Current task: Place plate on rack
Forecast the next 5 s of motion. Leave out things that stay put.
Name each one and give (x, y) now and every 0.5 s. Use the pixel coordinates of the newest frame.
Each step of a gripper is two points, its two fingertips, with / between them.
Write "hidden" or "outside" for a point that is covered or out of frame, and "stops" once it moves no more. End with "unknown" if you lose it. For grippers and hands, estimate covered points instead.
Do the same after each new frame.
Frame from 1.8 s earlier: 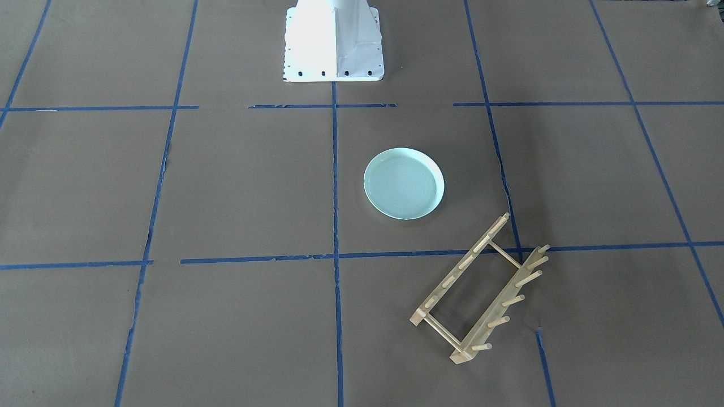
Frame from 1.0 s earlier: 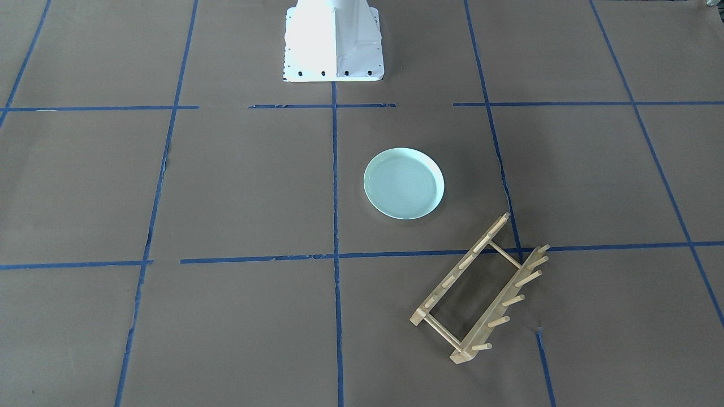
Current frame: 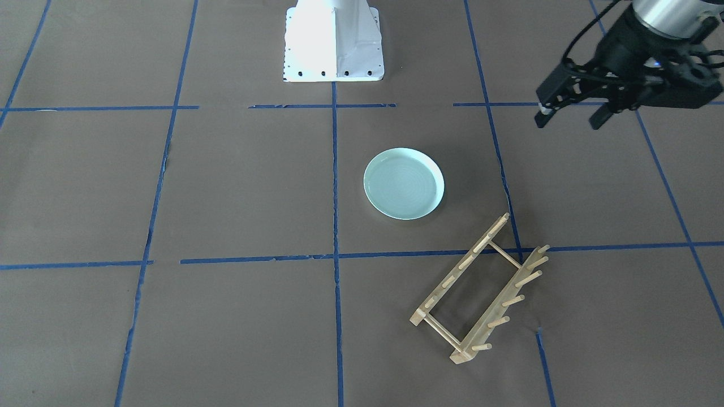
light blue plate: (404, 183) (404, 183) (404, 183) (404, 183) (404, 183) (404, 183) (404, 183) (403, 181) (401, 179) (400, 176) (422, 168)
robot's left gripper: (586, 126)/(536, 124) (483, 122)/(436, 125) (429, 140)/(384, 145) (407, 156)/(365, 161) (392, 178)/(354, 181) (388, 180)/(352, 183) (385, 179)/(351, 181) (378, 180)/(354, 181) (374, 179)/(356, 180) (365, 178)/(362, 178) (376, 154)/(375, 155)

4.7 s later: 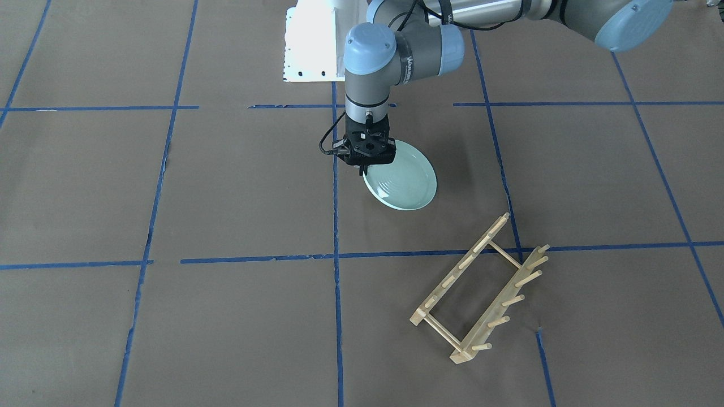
light blue plate: (399, 175) (434, 165) (469, 154) (497, 173) (507, 222) (501, 257) (496, 291) (493, 300) (490, 300) (488, 300) (482, 300)
robot's left gripper: (365, 174)/(362, 174) (385, 141)/(384, 141) (431, 118)/(430, 117) (478, 138)/(477, 137) (527, 205)/(527, 204) (531, 272)/(532, 272) (515, 289)/(516, 289) (513, 283)/(513, 283) (509, 282)/(509, 282) (498, 289)/(498, 289) (489, 290)/(489, 290)

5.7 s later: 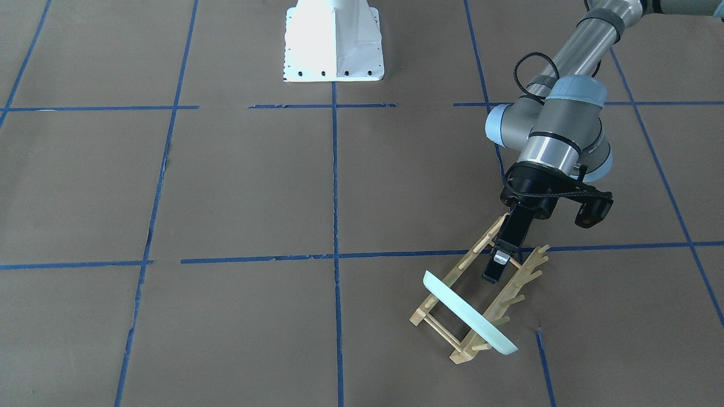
robot's left gripper: (487, 286)/(490, 285) (497, 274)/(480, 265) (569, 261)/(526, 245) (652, 244)/(597, 230) (713, 233)/(656, 222) outside/(719, 209) outside outside outside outside outside

